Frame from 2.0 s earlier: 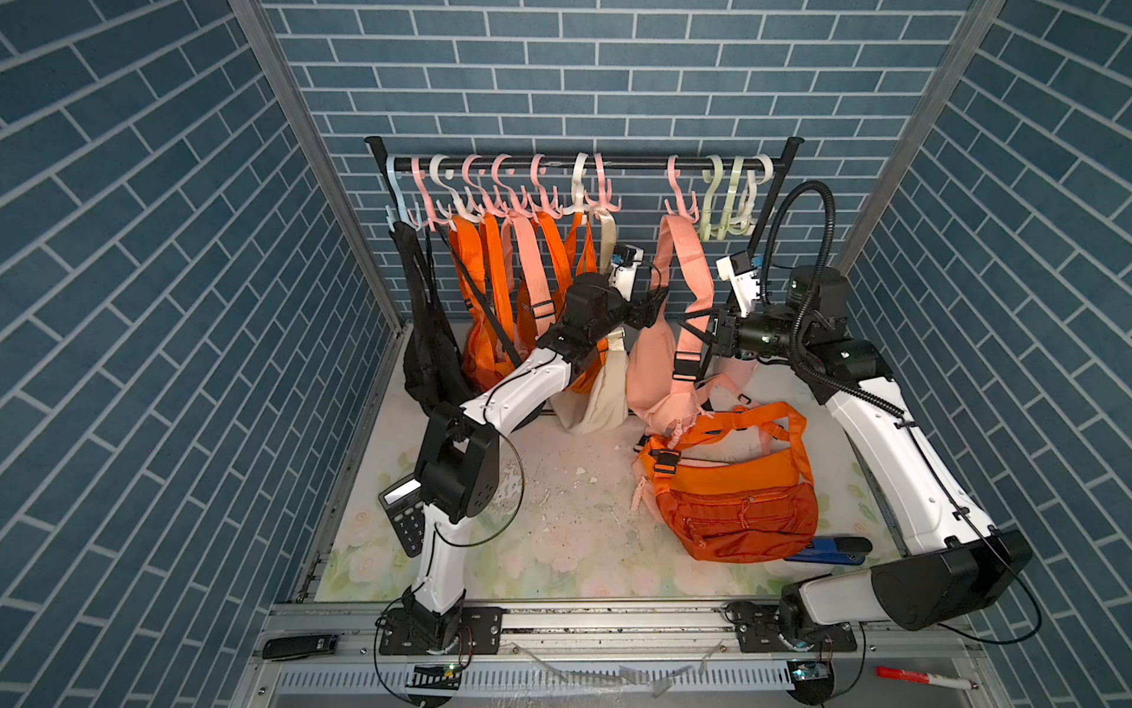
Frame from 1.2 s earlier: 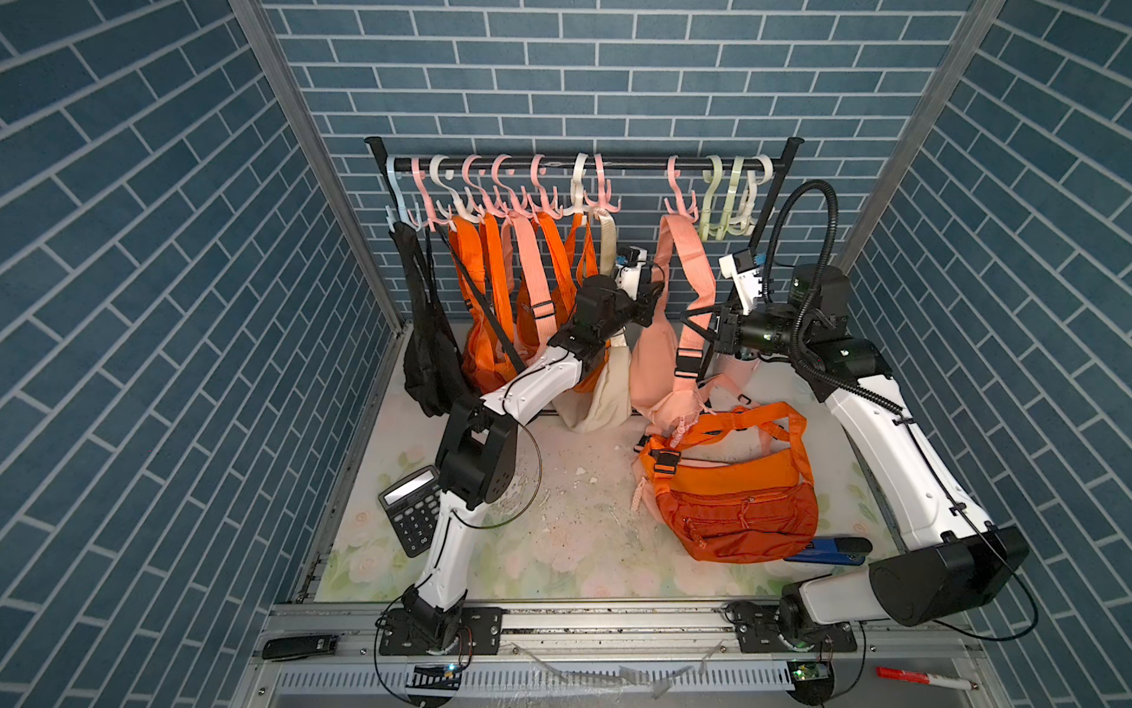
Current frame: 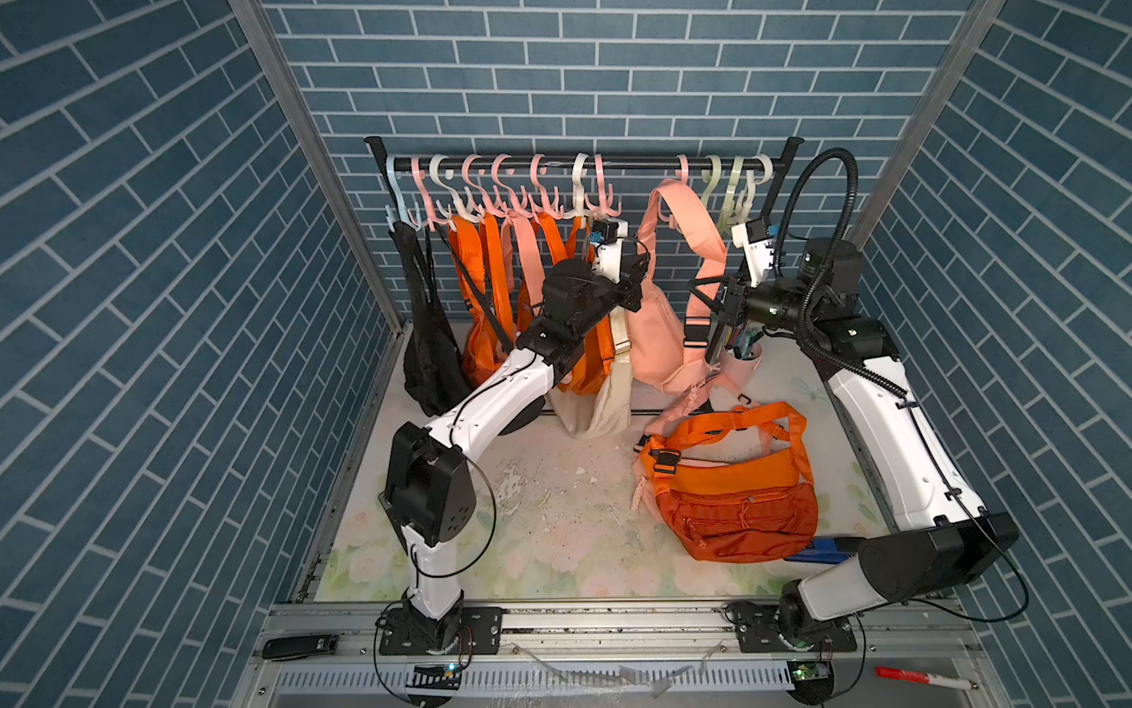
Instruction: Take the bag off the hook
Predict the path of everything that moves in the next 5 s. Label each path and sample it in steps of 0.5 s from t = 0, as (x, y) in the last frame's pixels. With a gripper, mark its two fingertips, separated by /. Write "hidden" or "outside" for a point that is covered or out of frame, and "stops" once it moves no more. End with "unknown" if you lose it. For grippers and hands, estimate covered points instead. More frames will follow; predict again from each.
pink sling bag: (672, 317) (674, 320) (686, 361) (713, 408) (742, 454) (768, 488) (788, 513) (773, 512) (756, 506) (753, 496) (750, 488)
robot's left gripper: (648, 254)/(649, 255) (636, 255)/(637, 255) (646, 275)/(647, 276) (678, 327)/(679, 328) (699, 372)/(700, 373) (697, 415)/(698, 417) (700, 458)/(701, 459) (697, 468)/(698, 468) (684, 454)/(684, 454) (675, 451)/(676, 452) (662, 460)/(663, 460)
robot's right gripper: (690, 285)/(690, 285) (702, 289)/(702, 289) (736, 313)/(737, 313) (782, 344)/(782, 344) (837, 378)/(838, 378) (893, 407)/(894, 407) (915, 414)/(916, 414) (862, 416)/(863, 416) (819, 407)/(820, 407) (781, 412)/(782, 412) (776, 412)/(777, 412)

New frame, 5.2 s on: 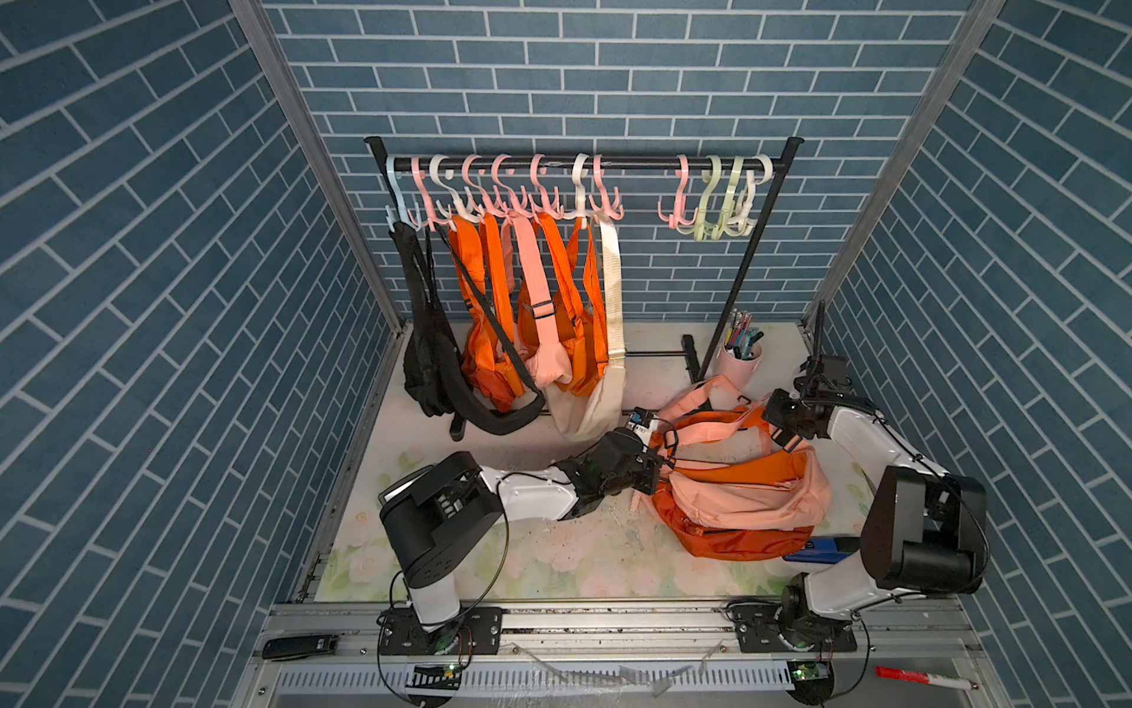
robot's left gripper: (662, 459)/(663, 460) (661, 445)/(667, 447) (653, 439)/(673, 444) (640, 413)/(676, 423) (621, 396)/(660, 409) (566, 396)/(608, 412) (518, 413)/(564, 433) (503, 424)/(550, 445) (497, 425)/(543, 446) (493, 423)/(539, 441) (492, 422)/(537, 438)
robot's right gripper: (769, 415)/(770, 415) (763, 402)/(763, 403) (750, 399)/(763, 407) (755, 379)/(781, 396) (773, 361)/(801, 378) (755, 369)/(785, 379) (728, 361)/(759, 366) (672, 351)/(702, 348) (624, 323)/(650, 320) (611, 310)/(625, 307) (618, 305)/(618, 304)

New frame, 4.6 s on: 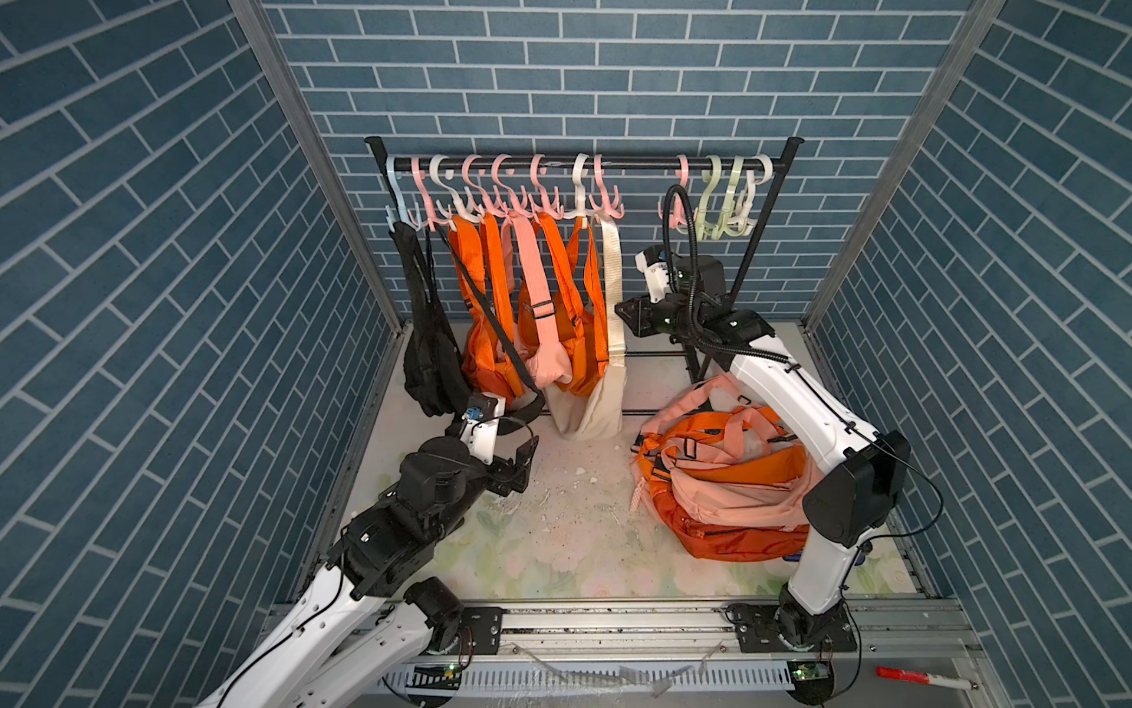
cream sling bag: (594, 373) (594, 373) (595, 373) (596, 372) (603, 370) (626, 373) (641, 376) (648, 377) stops
orange sling bag: (577, 333) (577, 333) (577, 333) (578, 333) (584, 333) (600, 338) (608, 340) stops
pink hook: (605, 191) (605, 191) (605, 191) (605, 191) (608, 191) (642, 193) (659, 193) (671, 194) (682, 195) stops
robot's left gripper: (492, 422)/(538, 439) (494, 422)/(538, 438) (495, 423)/(539, 439) (494, 422)/(539, 439) (499, 420)/(543, 436) (520, 390)/(562, 406) (565, 345)/(605, 362) (607, 287)/(649, 308) (630, 253)/(669, 274) (633, 248)/(670, 269) (657, 260)/(658, 260)
robot's right gripper: (614, 309)/(621, 308) (616, 305)/(620, 304) (602, 304)/(621, 300) (609, 304)/(610, 304) (623, 305)/(624, 305) (653, 302)/(653, 302) (677, 302)/(678, 302) (688, 311)/(688, 311) (696, 315)/(697, 315) stops

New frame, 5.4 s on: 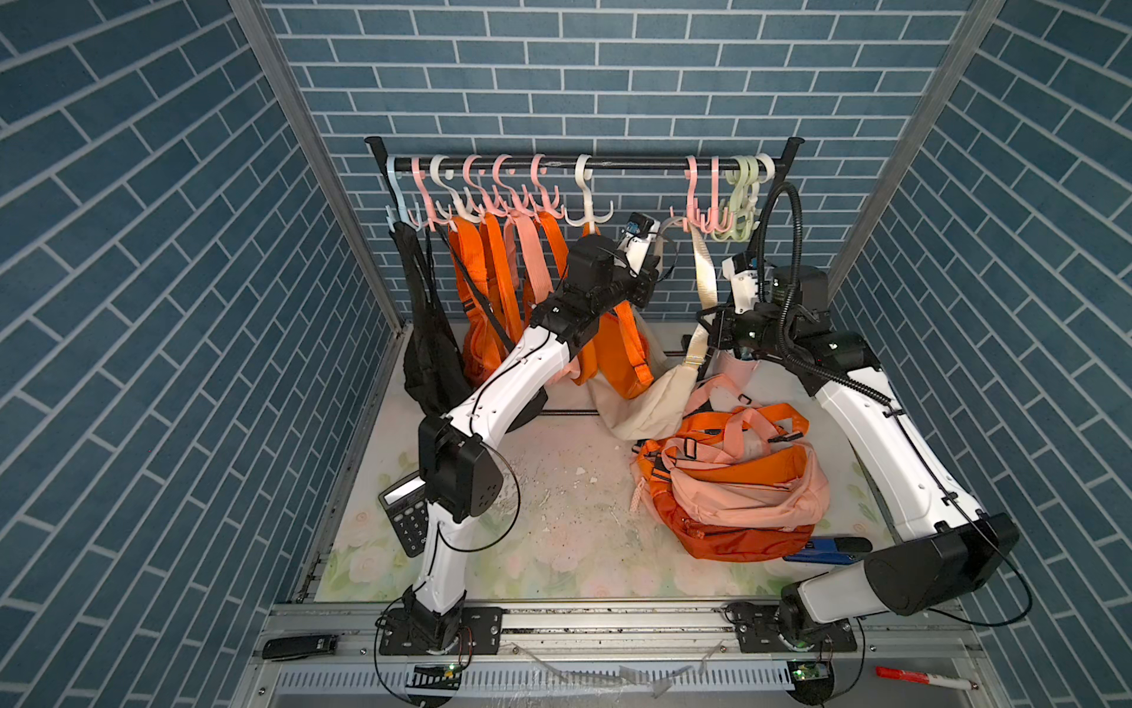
cream sling bag: (658, 375) (663, 366) (667, 361) (677, 362) (687, 368) (696, 376) (706, 384) (715, 388) (722, 398) (744, 430) (767, 463)
orange sling bag: (614, 342) (614, 340) (614, 340) (616, 341) (619, 346) (623, 353) (624, 359) (624, 361) (589, 326) stops
robot's left gripper: (656, 257)/(658, 257) (654, 239)/(655, 240) (650, 230)/(651, 231) (661, 240)/(663, 241) (669, 245)/(670, 245) (670, 253)/(672, 254) (674, 249)/(675, 250) (688, 255)/(689, 256) (697, 257)/(699, 258) (688, 274)/(689, 276) (706, 317)/(707, 318)
robot's right gripper: (699, 315)/(699, 315) (700, 302)/(701, 302) (700, 299)/(700, 299) (706, 309)/(706, 309) (719, 310)/(719, 310) (731, 311)/(731, 311) (749, 299)/(749, 299) (771, 305)/(771, 305) (797, 306)/(798, 306) (840, 321)/(841, 320) (902, 353)/(902, 353)

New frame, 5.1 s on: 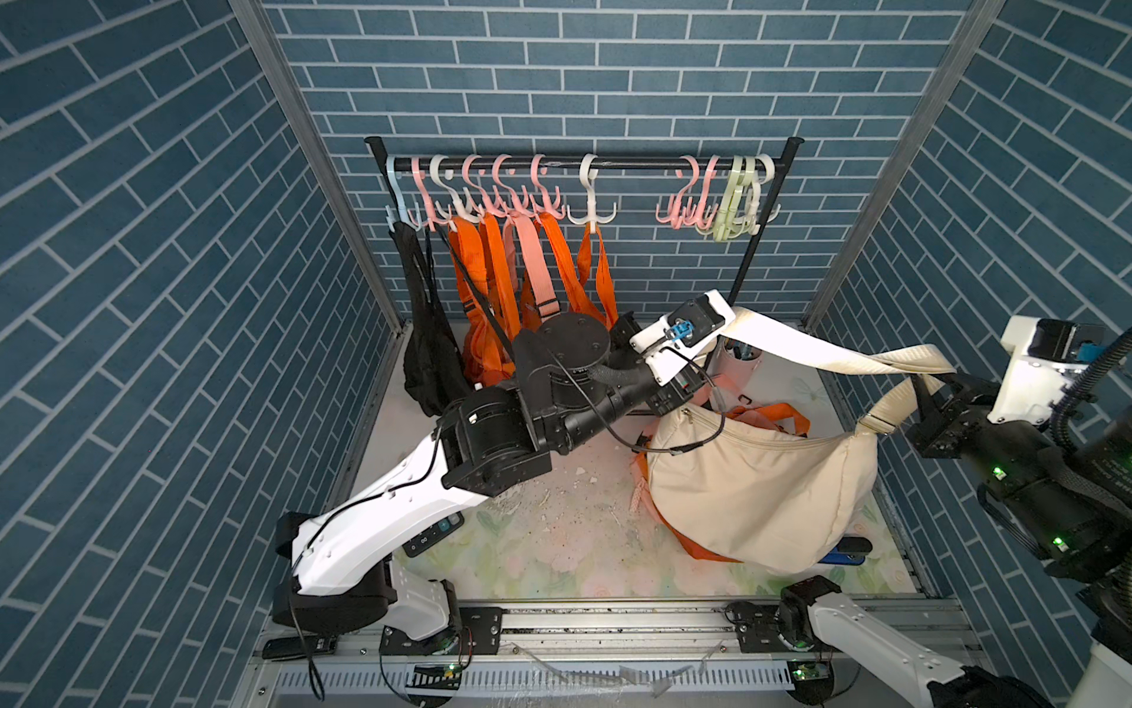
cream sling bag: (771, 469) (776, 486) (754, 497) (747, 491) (749, 479) stops
robot's left gripper: (709, 324)/(710, 326) (723, 351)/(724, 353) (697, 343)/(698, 344) (677, 333)/(678, 335) (679, 345)/(680, 346) (693, 348)/(696, 351) (668, 322)/(688, 337) (662, 330)/(685, 347) (650, 319)/(676, 337) (608, 325)/(638, 341) (566, 377)/(595, 389)
robot's right gripper: (909, 359)/(910, 359) (923, 383)/(924, 383) (872, 379)/(872, 379) (821, 380)/(821, 380) (805, 389)/(805, 389) (814, 401)/(815, 402) (829, 413)/(835, 419) (818, 394)/(851, 427) (838, 372)/(874, 405) (797, 362)/(834, 387) (744, 428)/(778, 445)

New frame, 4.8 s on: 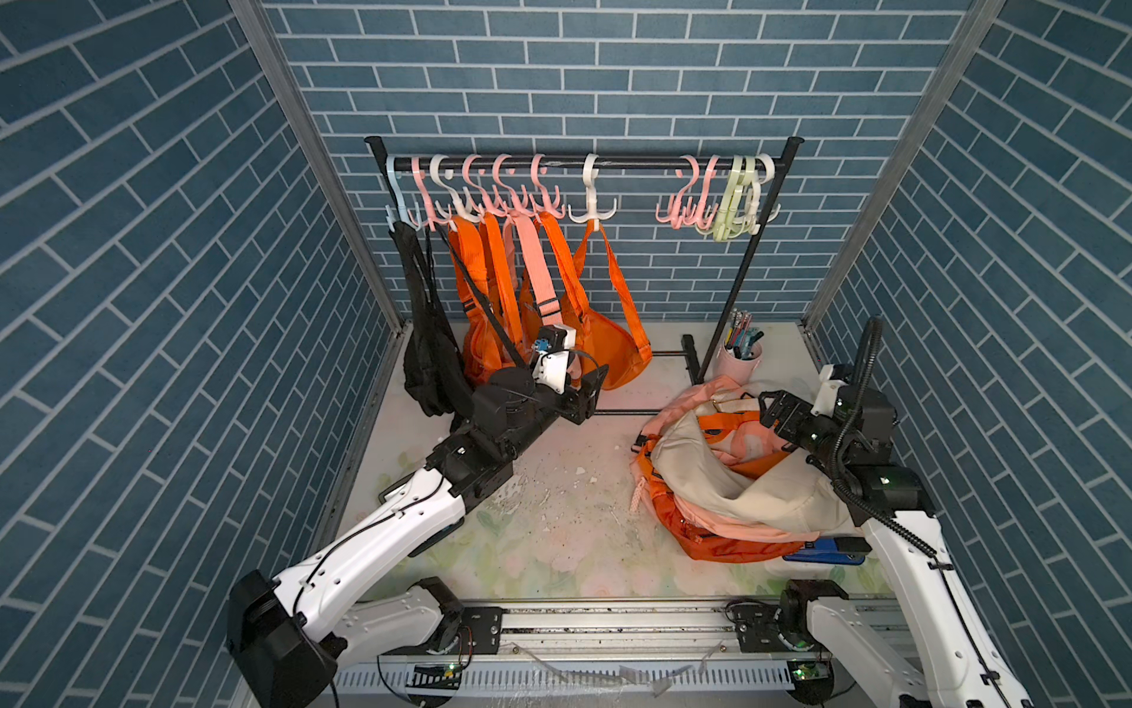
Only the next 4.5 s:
robot's left gripper: (577, 355)/(607, 368) (557, 390)/(586, 399) (551, 385)/(582, 393) (547, 354)/(582, 370) (546, 370)/(580, 391) (545, 382)/(578, 402) (539, 379)/(572, 398) stops
robot's right gripper: (761, 396)/(796, 415) (723, 466)/(758, 482) (732, 446)/(770, 464) (720, 397)/(763, 403) (666, 352)/(706, 345) (631, 328)/(668, 317) (618, 307)/(650, 299) (624, 299)/(629, 298) (631, 307)/(631, 306) (662, 306)/(662, 306)

